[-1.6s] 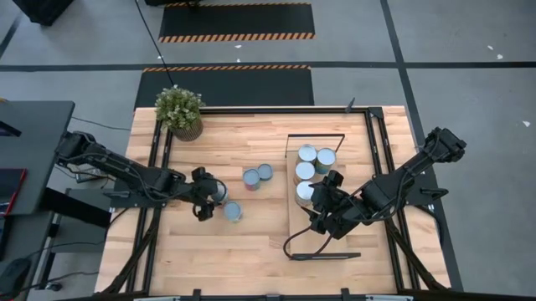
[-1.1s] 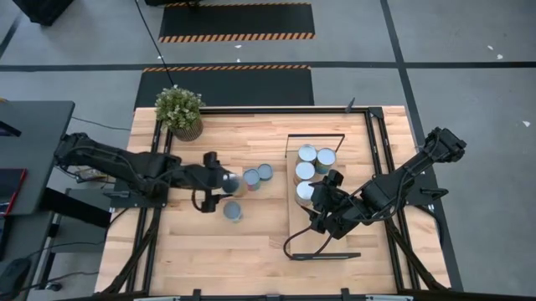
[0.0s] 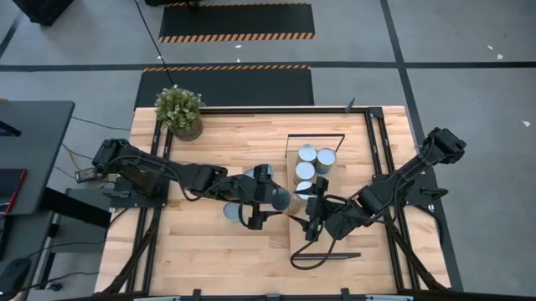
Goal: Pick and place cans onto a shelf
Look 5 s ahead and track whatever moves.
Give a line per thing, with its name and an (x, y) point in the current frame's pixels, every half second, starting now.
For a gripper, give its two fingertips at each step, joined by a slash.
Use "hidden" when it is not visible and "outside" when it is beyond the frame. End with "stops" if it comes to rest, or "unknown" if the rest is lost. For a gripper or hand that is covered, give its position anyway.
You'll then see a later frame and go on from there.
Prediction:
orange-labelled can: (286, 201) (286, 201) (287, 201) (288, 201) (290, 200) (302, 196) (326, 186) (327, 182) (328, 179) (325, 186) (325, 186)
robot's left gripper: (283, 190)/(282, 212) (286, 190)/(284, 212) (286, 189)/(284, 211) (286, 188)/(284, 210) (287, 185)/(285, 212) (279, 188)/(275, 216) (265, 202)/(262, 230) (257, 197)/(254, 223) (256, 192)/(254, 218) stops
robot's right gripper: (289, 214)/(294, 192) (284, 211)/(289, 189) (284, 210)/(288, 190) (284, 209)/(289, 189) (284, 209)/(288, 189) (297, 207)/(302, 187) (324, 192)/(333, 175) (329, 190)/(338, 176) (323, 187)/(332, 174) (316, 193)/(324, 176) (319, 195)/(328, 177)

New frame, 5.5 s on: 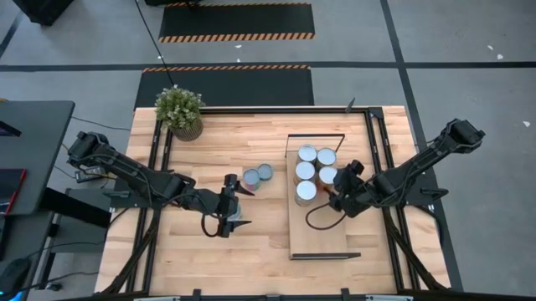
robot's left gripper: (255, 195)/(252, 221) (253, 195)/(251, 221) (251, 198)/(248, 224) (247, 199)/(244, 224) (239, 204)/(237, 228) (232, 205)/(231, 230) (234, 196)/(236, 220) stops
robot's right gripper: (324, 187)/(334, 170) (324, 189)/(333, 171) (333, 185)/(344, 168) (335, 180)/(347, 164) (325, 178)/(337, 160) (312, 183)/(323, 164) (291, 178)/(302, 159) (282, 169)/(291, 150) (292, 167)/(301, 149) (287, 175)/(296, 156) (292, 190)/(298, 170)

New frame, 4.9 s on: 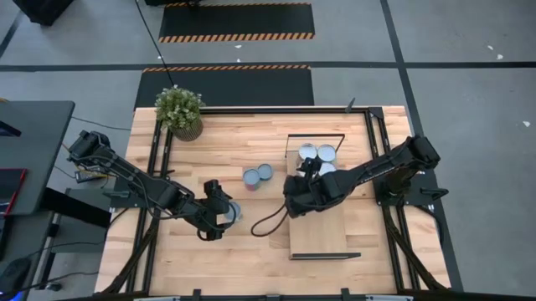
green-labelled can: (233, 212) (233, 212) (233, 212) (233, 212) (233, 212) (237, 211) (240, 211) stops
robot's left gripper: (232, 198)/(234, 222) (224, 203)/(227, 226) (215, 200)/(221, 222) (214, 212)/(219, 234) (219, 215)/(222, 237) (228, 211)/(231, 233) (227, 196)/(228, 219) (234, 202)/(236, 225) (234, 206)/(239, 227) (234, 209)/(239, 230) (239, 187)/(247, 208)
robot's right gripper: (290, 189)/(297, 169) (295, 192)/(302, 172) (287, 200)/(294, 179) (290, 211)/(296, 189) (291, 213)/(296, 191) (290, 206)/(295, 184) (271, 204)/(271, 181) (264, 196)/(263, 174) (267, 188)/(265, 167) (292, 177)/(293, 155) (301, 160)/(308, 140)

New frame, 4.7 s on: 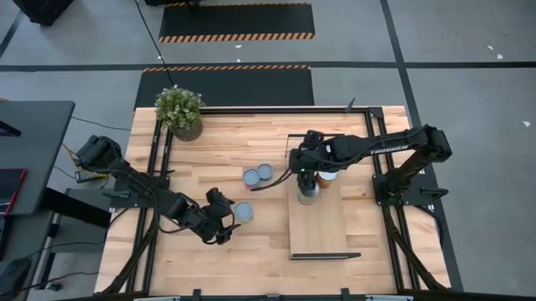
orange-labelled can: (326, 176) (325, 177) (325, 177) (325, 177) hidden hidden (327, 195) stops
green-labelled can: (244, 213) (244, 210) (245, 207) (245, 204) (245, 204) (245, 204) (245, 204) (245, 204) (245, 204) (247, 205) (255, 208)
robot's left gripper: (235, 203)/(241, 224) (241, 186)/(247, 208) (243, 189)/(244, 212) (244, 188)/(245, 211) (244, 188)/(245, 211) (244, 189)/(245, 212) (244, 189)/(245, 212) (241, 190)/(242, 213) (232, 199)/(233, 222) (233, 199)/(235, 220) (248, 206)/(250, 228)
robot's right gripper: (297, 170)/(301, 149) (300, 157)/(307, 137) (309, 169)/(316, 149) (328, 163)/(341, 146) (327, 169)/(340, 152) (327, 186)/(339, 168) (329, 186)/(341, 169) (303, 181)/(312, 161) (272, 201)/(273, 179) (268, 207)/(269, 185) (268, 216)/(267, 195)

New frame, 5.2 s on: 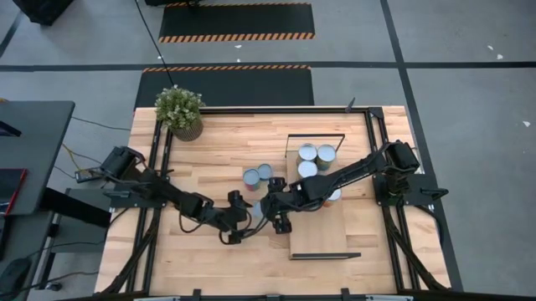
green-labelled can: (260, 210) (262, 211) (261, 212) (260, 213) (261, 213) (266, 215) hidden hidden hidden (316, 168) (326, 166)
robot's left gripper: (253, 207)/(254, 229) (260, 200)/(263, 222) (261, 200)/(265, 222) (261, 206)/(263, 227) (251, 201)/(252, 223) (251, 192)/(255, 213) (258, 194)/(264, 215) (259, 197)/(263, 219) stops
robot's right gripper: (269, 218)/(266, 197) (269, 220)/(266, 199) (268, 221)/(265, 200) (269, 220)/(265, 199) (270, 217)/(266, 196) (272, 218)/(268, 198) (273, 222)/(270, 201) (276, 218)/(273, 202) (279, 197)/(278, 179) (305, 179)/(308, 160) (327, 171)/(332, 153)

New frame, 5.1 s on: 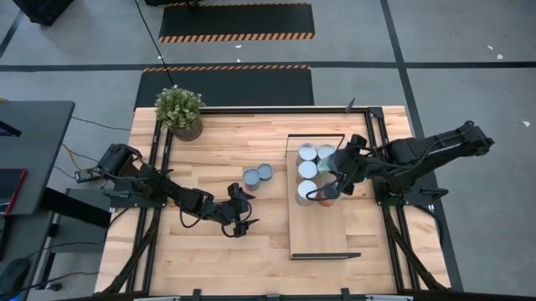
pink-labelled can: (251, 180) (251, 180) (251, 180) (251, 180) (251, 180) (251, 180) (251, 180) (252, 181) (254, 187) (273, 210) (297, 218)
robot's left gripper: (255, 198)/(259, 219) (255, 198)/(259, 219) (255, 198)/(259, 219) (255, 198)/(259, 219) (252, 197)/(255, 219) (233, 182)/(240, 202) (241, 170)/(246, 190) (249, 171)/(255, 189) (253, 178)/(256, 192) (271, 203)/(272, 219) (299, 210)/(300, 227)
robot's right gripper: (329, 171)/(334, 154) (332, 175)/(336, 158) (328, 178)/(333, 162) (323, 181)/(329, 163) (319, 175)/(325, 158) (303, 179)/(308, 159) (295, 189)/(298, 169) (286, 193)/(289, 172) (285, 202)/(286, 182) (287, 199)/(289, 177) (291, 207)/(293, 185)

